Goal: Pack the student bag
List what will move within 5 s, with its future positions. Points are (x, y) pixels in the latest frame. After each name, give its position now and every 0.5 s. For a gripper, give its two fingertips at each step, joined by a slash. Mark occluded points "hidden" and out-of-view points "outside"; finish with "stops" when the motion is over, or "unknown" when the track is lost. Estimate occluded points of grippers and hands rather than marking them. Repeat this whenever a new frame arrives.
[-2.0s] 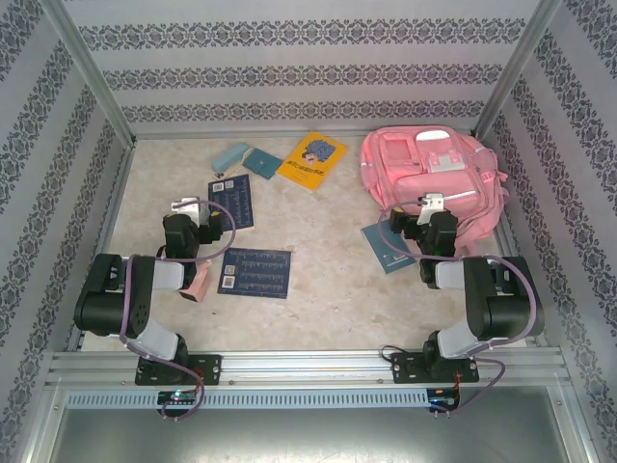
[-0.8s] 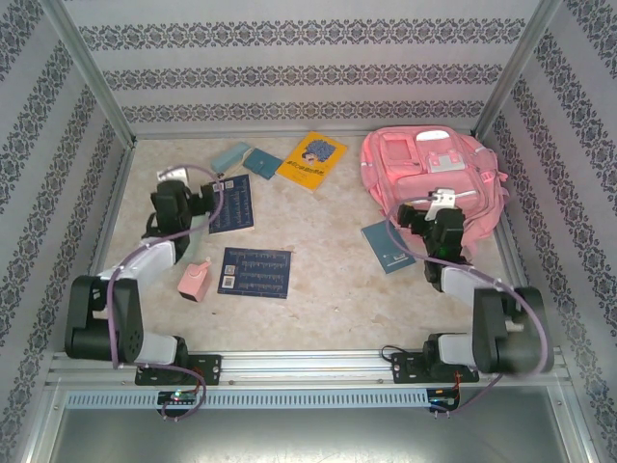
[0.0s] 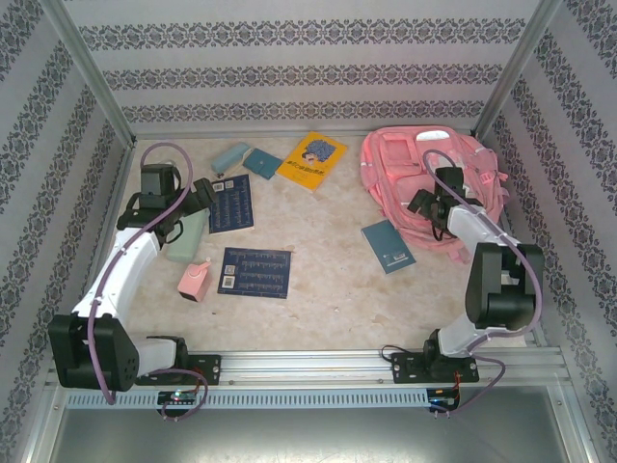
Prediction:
pink backpack: (434, 186) (435, 186) (435, 186) (432, 189) (406, 188) (387, 188) (377, 189) (367, 191) (351, 194) (354, 193) (359, 192)
yellow picture book: (311, 160) (311, 160) (311, 160) (311, 160) (311, 160) (309, 158) (304, 156) (299, 153) (290, 151) stops
small teal wallet: (262, 163) (262, 163) (262, 163) (262, 163) (262, 163) (260, 162) (256, 160) (251, 158) (242, 149) stops
teal notebook: (389, 246) (387, 248) (387, 248) (387, 248) (356, 258) (334, 265) (322, 268) (310, 271) (300, 281) stops
navy book with QR codes: (255, 273) (255, 273) (255, 273) (255, 273) (255, 273) (251, 274) (246, 275) (241, 277) (236, 279) stops
robot's left gripper: (173, 203)/(206, 190) (177, 209)/(209, 196) (179, 211)/(212, 199) (187, 213)/(218, 204) (188, 214)/(219, 205) (188, 214)/(219, 205) (189, 214)/(220, 205) (192, 215)/(223, 206) (224, 222)/(253, 212) (263, 244)/(289, 235) (285, 235)/(307, 226)
robot's right gripper: (419, 206)/(447, 224) (346, 215)/(374, 227) (339, 205)/(368, 216) (427, 200)/(455, 218) (375, 211)/(400, 225) (305, 208)/(333, 219) (370, 206)/(401, 218) (339, 227)/(370, 234) (303, 222)/(334, 228) (337, 205)/(369, 211) (365, 182)/(397, 190)

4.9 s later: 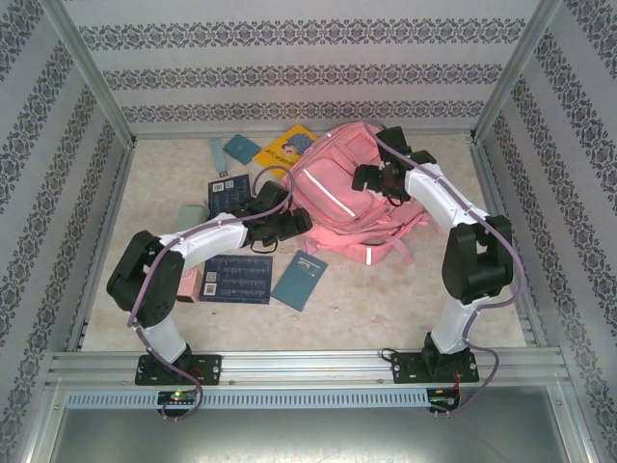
pink backpack: (358, 192) (363, 191) (369, 191) (373, 190) (370, 190) (371, 189) (371, 188) (371, 187) (372, 184) (368, 183) (365, 183)
robot's left gripper: (281, 235)/(306, 225) (305, 219)/(311, 216) (293, 208)/(308, 205) (325, 209)/(342, 213) (347, 229)/(361, 239) (350, 225)/(362, 241) (357, 223)/(367, 240) (361, 225)/(361, 225) (363, 206)/(363, 207) (360, 204)/(360, 205) (358, 206)/(358, 207)
robot's right gripper: (361, 185)/(393, 192) (373, 205)/(402, 215) (367, 211)/(397, 221) (385, 239)/(404, 247) (391, 242)/(405, 248) (392, 243)/(406, 250) (403, 239)/(418, 248) (401, 232)/(416, 242) (400, 221)/(410, 229) (403, 206)/(415, 218) (403, 195)/(412, 215)

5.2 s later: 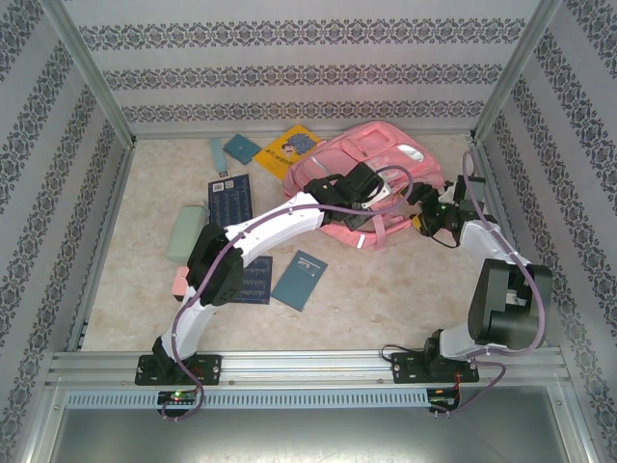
pink backpack: (363, 182) (359, 182) (358, 182) (355, 180) (350, 179) stops
robot's left gripper: (357, 207)/(357, 208) (354, 210)/(354, 211) (352, 213)/(353, 213) (339, 197)/(343, 202) (345, 212)/(356, 219) (363, 225)/(371, 229) (365, 225)/(375, 229) (372, 222)/(372, 222) (341, 221)/(342, 222) (351, 222)/(358, 224) (365, 230)/(375, 231)
robot's right gripper: (402, 194)/(411, 215) (418, 184)/(427, 208) (416, 194)/(416, 195) (410, 190)/(410, 191) (402, 196)/(403, 197) (402, 196)/(403, 197) (403, 195)/(404, 196) (404, 192)/(405, 193) (404, 196)/(404, 197) (404, 194)/(404, 195) (402, 190)/(402, 191)

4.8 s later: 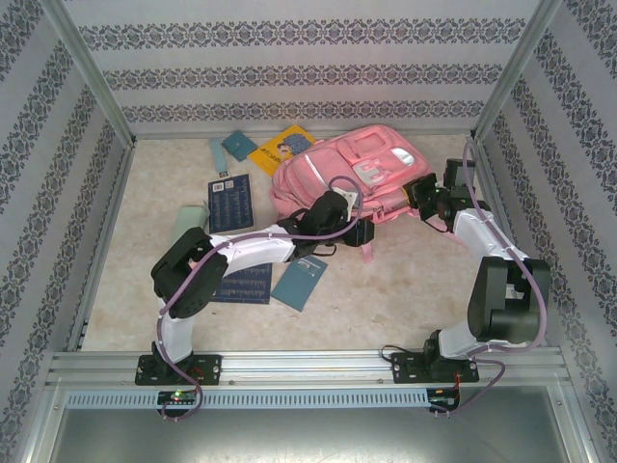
robot's left gripper: (363, 228)/(373, 229) (368, 228)/(378, 229) (373, 219)/(380, 219) (364, 215)/(364, 215) (353, 216)/(355, 216) (353, 222)/(361, 226) (357, 220)/(365, 225) (361, 212)/(370, 218) (359, 205)/(368, 210) (358, 204)/(362, 207) (354, 207)/(354, 207)

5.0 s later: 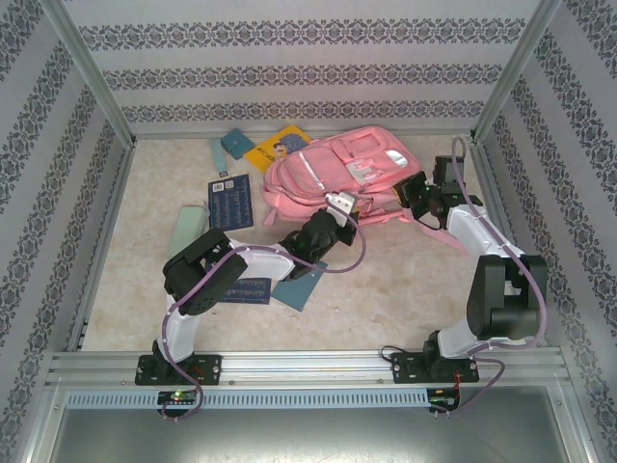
pink backpack: (341, 176) (341, 176) (341, 176) (339, 176) (338, 176) (337, 176) (338, 176) (338, 176) (335, 177) (322, 183) (319, 182)
robot's left gripper: (354, 207)/(354, 207) (355, 206)/(363, 211) (354, 201)/(364, 207) (350, 197)/(362, 204) (350, 196)/(364, 203) (347, 207)/(360, 215) (343, 208)/(356, 216) (350, 199)/(363, 206) (349, 199)/(362, 205) (320, 225)/(333, 230) (312, 228)/(325, 232)
robot's right gripper: (394, 190)/(394, 191) (393, 190)/(394, 191) (393, 189)/(393, 191) (390, 189)/(391, 190) (390, 188)/(390, 190) (388, 192)/(389, 193) (388, 192)/(389, 193) (390, 191)/(390, 192) (389, 191)/(390, 192) (371, 222)/(372, 223) (368, 227)/(369, 228)

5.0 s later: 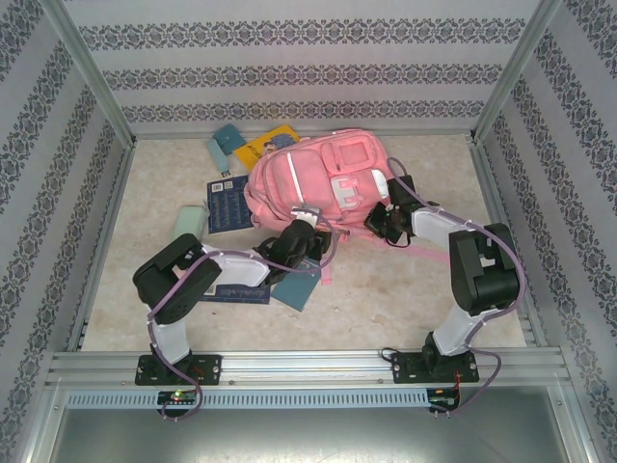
robot's left gripper: (312, 228)/(325, 232) (319, 224)/(332, 227) (314, 227)/(327, 231) (309, 235)/(321, 239) (318, 238)/(328, 243) (334, 243)/(344, 252) (338, 244)/(339, 244) (328, 243)/(329, 244) (318, 241)/(318, 242) (323, 244)/(324, 244) (338, 253)/(339, 254)
robot's right gripper: (368, 227)/(369, 228) (374, 220)/(382, 225) (353, 219)/(353, 219) (343, 233)/(343, 233) (343, 232)/(343, 232) (343, 232)/(343, 233) (343, 232)/(343, 232) (340, 232)/(340, 232) (342, 231)/(343, 231) (356, 224)/(365, 230) (357, 241)/(366, 253)

